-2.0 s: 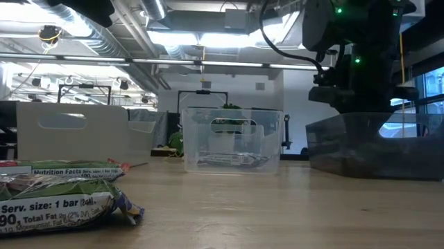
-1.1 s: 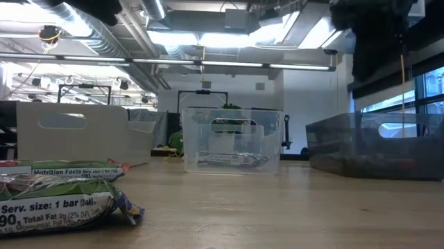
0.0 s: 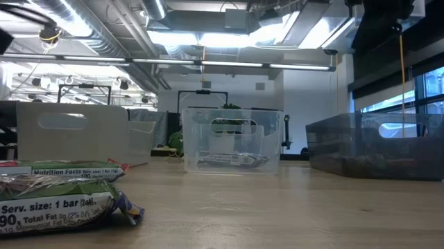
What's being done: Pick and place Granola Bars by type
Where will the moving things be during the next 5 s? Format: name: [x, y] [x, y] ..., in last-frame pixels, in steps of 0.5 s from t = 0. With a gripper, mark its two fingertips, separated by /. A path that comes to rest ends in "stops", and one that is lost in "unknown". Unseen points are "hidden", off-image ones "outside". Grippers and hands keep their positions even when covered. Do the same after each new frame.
robot's right gripper: [349, 45]/[351, 54] [344, 53]/[347, 62] [341, 51]/[345, 60] [341, 51]/[345, 61] [341, 51]/[345, 61] [341, 51]/[345, 61] [341, 51]/[344, 60] [341, 51]/[344, 60] [319, 12]/[318, 29] outside/[269, 8] outside

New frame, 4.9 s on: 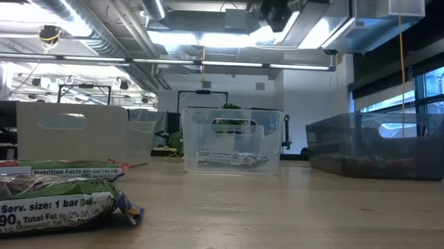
blue and red granola bar: hidden hidden hidden hidden hidden [319, 50] [343, 94] [360, 125] [364, 136] [371, 147] [379, 158]
robot's right gripper: outside outside outside outside outside [307, 51]/[309, 58] [349, 105]/[353, 106] [356, 133]/[361, 132] [357, 138]/[362, 137] [361, 133]/[372, 131] [360, 81]/[370, 87]

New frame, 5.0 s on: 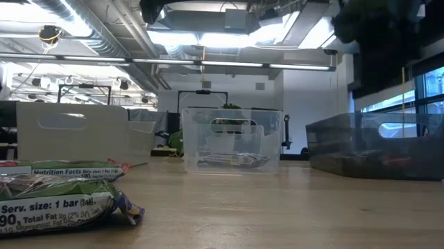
robot's left gripper: outside outside outside outside outside [150, 38]/outside [93, 133]/[79, 114] [68, 156]/[47, 156] [73, 154]/[63, 142] [54, 182]/[40, 185] [54, 183]/[49, 185]
robot's right gripper: [360, 81]/[370, 87] [370, 68]/[377, 77] [369, 68]/[375, 77] [364, 69]/[369, 77] [364, 69]/[368, 77] [357, 70]/[361, 77] [352, 70]/[357, 77] [352, 70]/[357, 77] [352, 70]/[357, 77] [353, 76]/[358, 82] [353, 76]/[358, 81]

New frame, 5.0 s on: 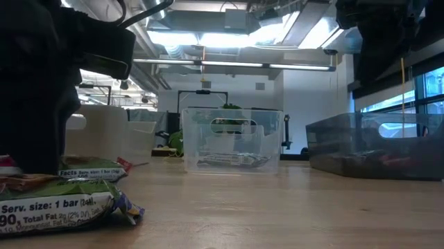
green and red granola bar: [61, 169] [73, 113] hidden hidden hidden hidden [304, 8] [341, 66] [362, 103] [377, 132] [388, 155]
robot's left gripper: [54, 183]/[49, 185] [97, 118]/[96, 114] outside outside outside outside outside outside outside outside outside
robot's right gripper: [353, 76]/[358, 81] [337, 61]/[338, 71] outside outside outside outside outside [333, 68]/[337, 71] [334, 89]/[340, 91] [346, 112]/[355, 114] [398, 73]/[417, 81]

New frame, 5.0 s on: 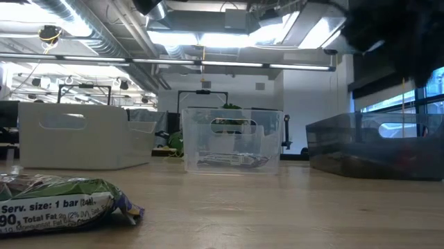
robot's left gripper: outside [193, 4]/outside [193, 5]/outside [193, 5]/outside [193, 5]/outside outside outside outside outside outside outside
robot's right gripper: [398, 73]/[417, 81] outside outside outside outside outside outside outside outside outside outside

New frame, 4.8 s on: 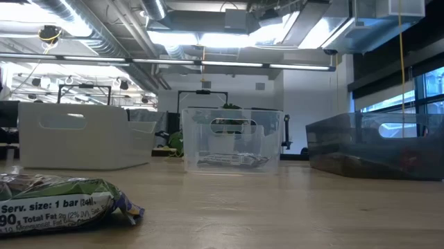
brown and white granola bar: hidden hidden hidden hidden hidden hidden hidden hidden hidden [166, 43] [146, 79]
robot's left gripper: outside outside outside outside outside outside outside outside outside [197, 35]/[202, 29] [137, 93]/[144, 91]
robot's right gripper: outside outside outside outside outside outside outside outside outside outside outside/[368, 31]

